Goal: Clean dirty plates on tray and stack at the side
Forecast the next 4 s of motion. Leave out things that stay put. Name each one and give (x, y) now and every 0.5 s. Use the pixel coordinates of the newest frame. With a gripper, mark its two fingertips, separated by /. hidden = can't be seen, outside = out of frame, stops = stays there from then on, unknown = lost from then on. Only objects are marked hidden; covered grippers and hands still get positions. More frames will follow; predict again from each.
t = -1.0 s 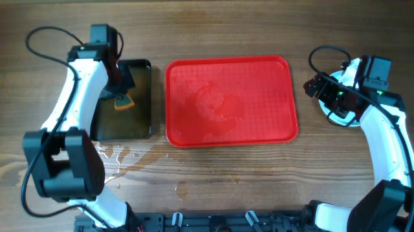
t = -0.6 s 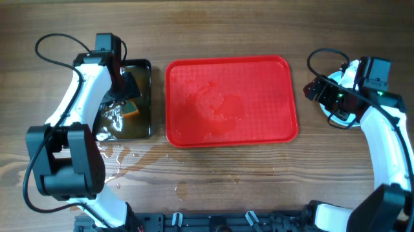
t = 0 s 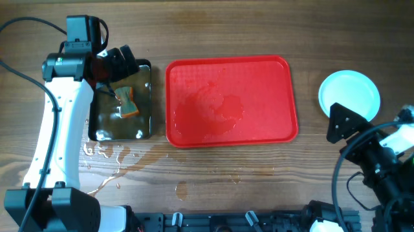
robot's left gripper: (102, 77)/(133, 64) (102, 78)/(133, 64) (102, 78)/(133, 64) (102, 78)/(133, 64) (92, 59)/(126, 45) (110, 108)/(146, 114) (119, 121)/(152, 126) stops
robot's right gripper: (334, 106)/(361, 123) (327, 103)/(353, 113) (300, 115)/(326, 118) (302, 114)/(321, 120) stops

